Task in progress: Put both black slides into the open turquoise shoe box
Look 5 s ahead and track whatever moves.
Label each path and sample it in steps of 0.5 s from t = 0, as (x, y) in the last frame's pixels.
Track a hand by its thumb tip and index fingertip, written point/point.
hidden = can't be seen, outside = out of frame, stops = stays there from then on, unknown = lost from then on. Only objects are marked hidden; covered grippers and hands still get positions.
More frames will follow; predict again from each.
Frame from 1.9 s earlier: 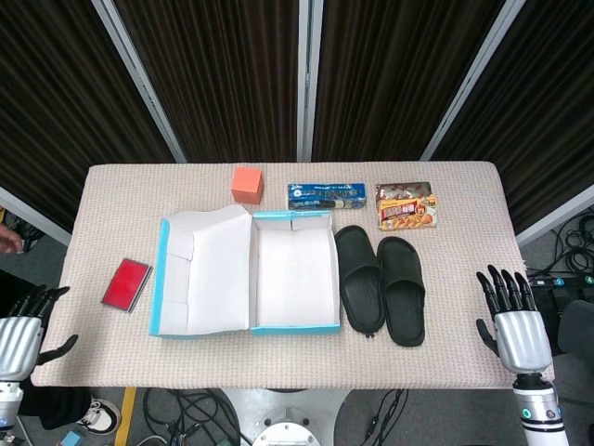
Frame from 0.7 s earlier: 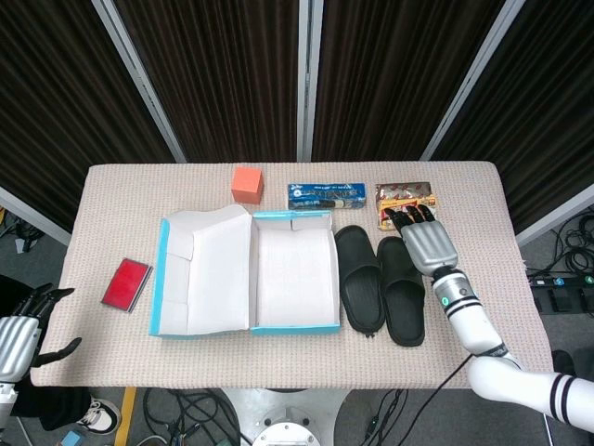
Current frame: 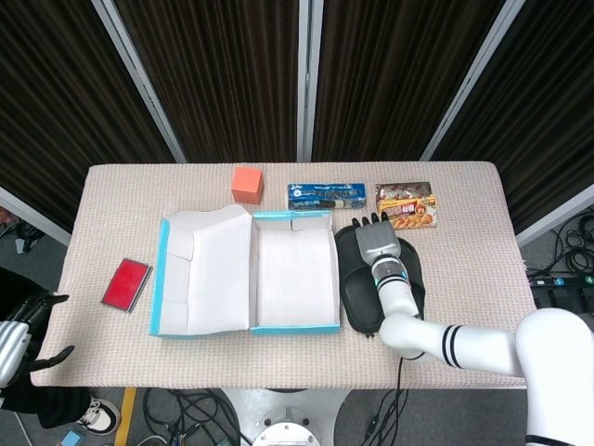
black slide: (359, 279) (359, 279) (359, 279) (359, 279) (359, 279) (359, 280) (359, 279) (358, 277) (360, 269) (369, 253) (357, 247)
left robot hand: (73, 347)/(68, 296) (71, 350)/(66, 300) (71, 354)/(67, 303) (73, 356)/(71, 306) (75, 355)/(75, 304) (79, 353)/(78, 302) (74, 355)/(74, 305) (74, 358)/(75, 308) (80, 361)/(83, 310) (87, 363)/(91, 311) (85, 362)/(88, 311)
right robot hand: (358, 253)/(354, 219) (354, 257)/(347, 224) (349, 259)/(341, 227) (347, 258)/(339, 226) (348, 259)/(340, 225) (350, 260)/(343, 226) (349, 260)/(340, 227) (350, 259)/(340, 227) (359, 252)/(350, 218) (381, 243)/(365, 197) (375, 241)/(356, 191)

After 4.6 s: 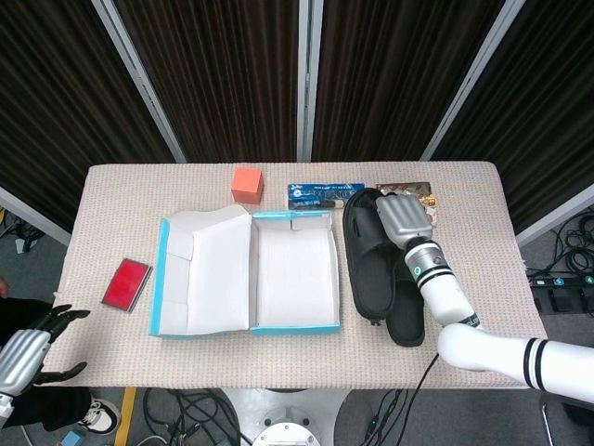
black slide: (370, 253) (352, 245) (317, 255) (286, 263) (270, 261) (265, 264) (268, 265) (274, 266) (275, 270) (274, 275) (274, 276)
left robot hand: (86, 363)/(90, 311) (84, 362)/(87, 310) (80, 359)/(82, 309) (73, 354)/(73, 304) (67, 348)/(65, 298) (64, 347)/(61, 298) (64, 350)/(61, 300) (64, 352)/(62, 302) (62, 352)/(60, 303) (63, 352)/(60, 303) (69, 350)/(67, 300)
right robot hand: (383, 242)/(368, 196) (372, 240)/(351, 189) (336, 250)/(316, 201) (305, 258)/(284, 211) (289, 257)/(270, 213) (282, 262)/(265, 220) (284, 264)/(269, 222) (290, 266)/(275, 225) (291, 267)/(276, 226) (290, 271)/(271, 221) (298, 273)/(277, 213)

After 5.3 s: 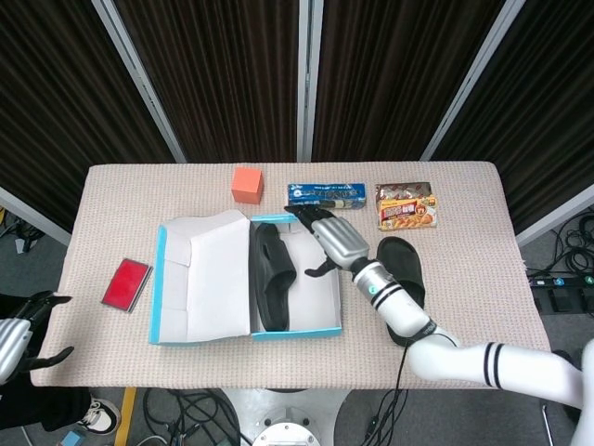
black slide: (402, 291) (402, 291) (402, 291) (402, 291) (402, 291) (402, 291) (403, 293) (403, 293) (402, 295) (398, 292) (385, 274)
left robot hand: (73, 348)/(71, 297) (76, 349)/(75, 299) (76, 353)/(76, 303) (74, 356)/(74, 307) stops
right robot hand: (305, 272)/(284, 208) (382, 256)/(371, 200) (395, 263)/(387, 224) (390, 269)/(382, 236) (391, 272)/(382, 240) (391, 273)/(381, 241) (394, 274)/(385, 244) (394, 274)/(386, 244) (394, 275)/(387, 244) (394, 273)/(385, 242) (396, 267)/(383, 228)

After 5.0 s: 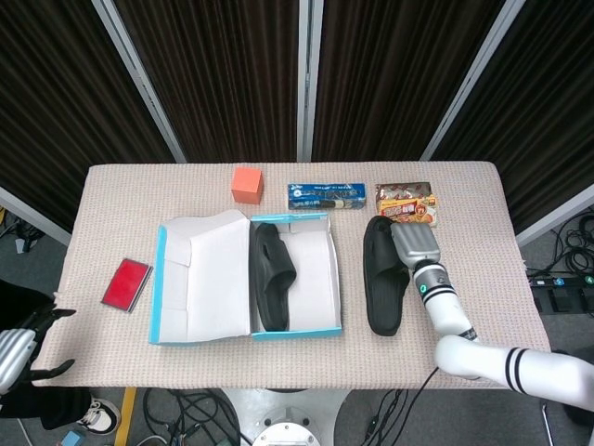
black slide: (385, 274) (378, 254) (339, 258) (318, 259) (313, 263) (313, 269) (312, 275) (310, 280) stops
right robot hand: (396, 267)/(383, 228) (399, 256)/(384, 203) (359, 259)/(344, 208) (337, 256)/(322, 208) (332, 257)/(316, 213) (331, 262)/(315, 219) (330, 268)/(309, 224) (325, 273)/(300, 223) (319, 272)/(292, 213) (288, 289)/(273, 233) (288, 295)/(273, 237)

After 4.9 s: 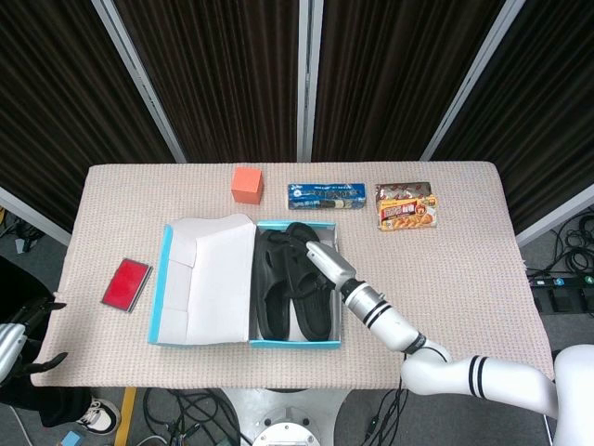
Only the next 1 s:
right robot hand: (286, 295)/(271, 237) (295, 295)/(282, 240) (312, 287)/(291, 226)

